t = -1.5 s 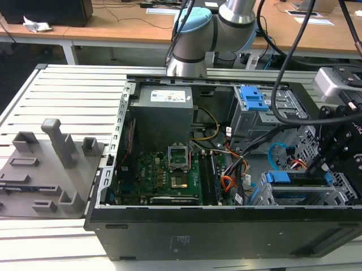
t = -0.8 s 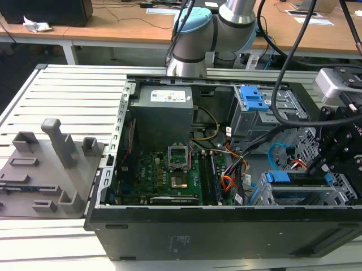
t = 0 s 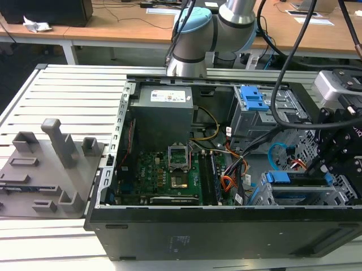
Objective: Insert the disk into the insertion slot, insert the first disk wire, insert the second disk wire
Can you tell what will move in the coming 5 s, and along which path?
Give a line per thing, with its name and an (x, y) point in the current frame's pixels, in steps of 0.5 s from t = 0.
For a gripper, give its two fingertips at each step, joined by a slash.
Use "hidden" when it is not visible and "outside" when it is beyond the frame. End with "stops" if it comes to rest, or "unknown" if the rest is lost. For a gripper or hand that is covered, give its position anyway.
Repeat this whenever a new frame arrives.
gripper: (315, 167)/(317, 171) (314, 169)/(316, 172) (313, 168)/(316, 174) (325, 155)/(326, 155) (327, 152)/(327, 153) (327, 153)/(327, 153) (317, 153)/(318, 153) (317, 153)/(318, 153) (317, 153)/(318, 153) (317, 153)/(317, 153) (314, 149)/(320, 158)

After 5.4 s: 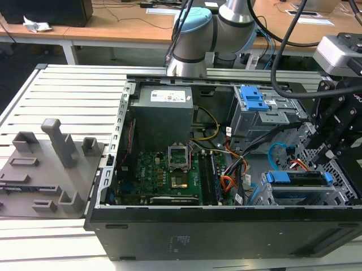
blue SATA data cable: (279, 152) (279, 152) (279, 152) (279, 152) (279, 152) (279, 152) (278, 152) (278, 152) (279, 154) (281, 158) (284, 161)
gripper: (313, 146)/(320, 158) (303, 138)/(310, 151) (297, 140)/(304, 152) (293, 141)/(300, 153) (288, 141)/(295, 153) (287, 143)/(294, 154) (287, 143)/(294, 155) (290, 148)/(291, 151) (291, 150)/(292, 153) (297, 163)/(299, 166) (297, 166)/(298, 169)

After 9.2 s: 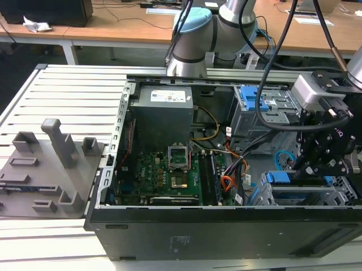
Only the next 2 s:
gripper: (300, 169)/(302, 172) (300, 167)/(303, 174) (303, 163)/(307, 169) (308, 161)/(309, 162) (310, 159)/(310, 159)

